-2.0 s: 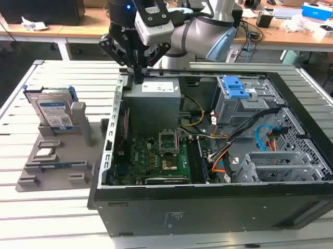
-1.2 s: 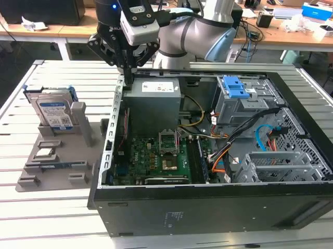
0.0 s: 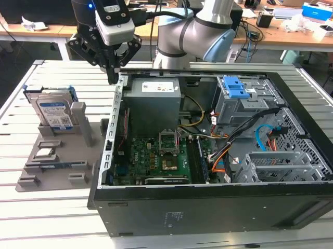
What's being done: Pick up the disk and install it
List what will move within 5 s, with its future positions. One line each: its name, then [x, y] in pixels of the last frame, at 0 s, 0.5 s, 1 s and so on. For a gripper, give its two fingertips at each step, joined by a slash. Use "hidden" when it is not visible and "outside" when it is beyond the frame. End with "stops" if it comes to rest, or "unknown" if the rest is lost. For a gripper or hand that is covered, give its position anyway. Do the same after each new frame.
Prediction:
black two-finger gripper: [111, 84]/[116, 84] [102, 84]/[107, 84] [96, 84]/[100, 84] [92, 84]/[96, 84] [87, 84]/[91, 83] [82, 84]/[86, 83] [77, 84]/[82, 83] [72, 84]/[76, 83] [67, 84]/[71, 83] [61, 84]/[65, 83] [55, 84]/[59, 83]

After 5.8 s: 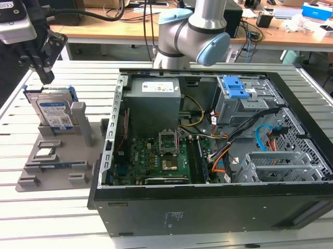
black two-finger gripper: [46, 84]/[50, 83] [41, 84]/[45, 83] [35, 84]/[40, 83] [31, 84]/[35, 83] [27, 84]/[31, 82] [21, 84]/[25, 82] [16, 84]/[20, 82] [11, 84]/[15, 82] [6, 84]/[10, 82] [1, 84]/[5, 82] outside

